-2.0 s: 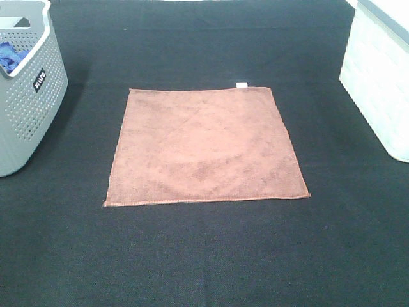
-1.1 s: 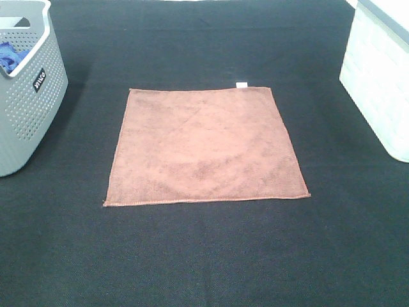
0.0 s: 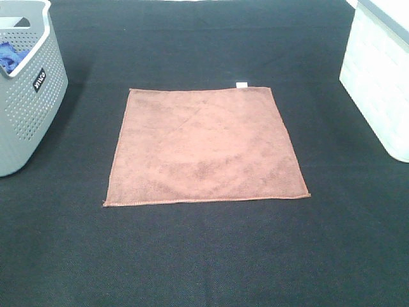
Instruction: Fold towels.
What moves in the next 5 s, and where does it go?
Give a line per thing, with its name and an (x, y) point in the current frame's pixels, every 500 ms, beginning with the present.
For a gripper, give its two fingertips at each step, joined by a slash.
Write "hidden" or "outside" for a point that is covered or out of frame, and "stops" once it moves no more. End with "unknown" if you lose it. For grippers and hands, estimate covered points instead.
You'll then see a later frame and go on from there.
left gripper: outside outside outside outside outside outside (47, 163)/(39, 177) (81, 169)/(65, 184) (111, 173)/(89, 190) (133, 171)/(110, 188) (147, 171)/(130, 182)
right gripper: outside outside outside outside outside outside (362, 138)/(370, 149) (325, 147)/(348, 162) (295, 157)/(330, 173) (283, 162)/(314, 177) (273, 165)/(292, 174)

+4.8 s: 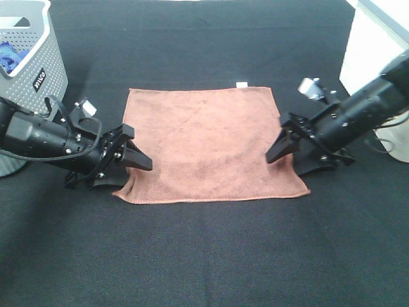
salmon-pink towel: (207, 148) (208, 147) (204, 163) (199, 175) (197, 148) (193, 122) (193, 127) (194, 131) (194, 131) (193, 129) (175, 120)
left gripper: (152, 167)/(127, 182) (138, 177)/(134, 182) (118, 195)/(115, 200) (103, 223)/(99, 229) (105, 153)/(102, 159) (104, 96)/(102, 101) (121, 102)/(105, 110) (129, 114)/(102, 126) (129, 127)/(101, 139) (135, 121)/(119, 129) (118, 92)/(114, 96)
right gripper: (268, 161)/(297, 173) (281, 171)/(285, 175) (292, 188)/(295, 192) (300, 202)/(303, 206) (289, 128)/(292, 132) (274, 88)/(278, 92) (265, 95)/(282, 103) (264, 104)/(293, 114) (272, 109)/(307, 120) stops

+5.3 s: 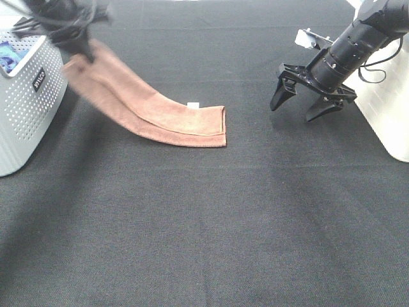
salmon-pink towel: (144, 107) (178, 123) (182, 124) (185, 126) (185, 127) (186, 127) (189, 127) stops
left gripper: (93, 59)/(89, 62) (185, 101)/(181, 103) (206, 98)/(192, 102) (218, 82)/(192, 89) (166, 38)/(140, 50) (157, 34)/(131, 47) (155, 36)/(128, 48) outside outside outside outside
right gripper: (272, 109)/(306, 120) (272, 111)/(307, 121) (272, 111)/(307, 121) (263, 100)/(295, 113) (198, 79)/(225, 100) (189, 100)/(214, 119) (223, 102)/(246, 120) (268, 85)/(299, 100) (313, 64)/(355, 76) (343, 50)/(393, 59) outside

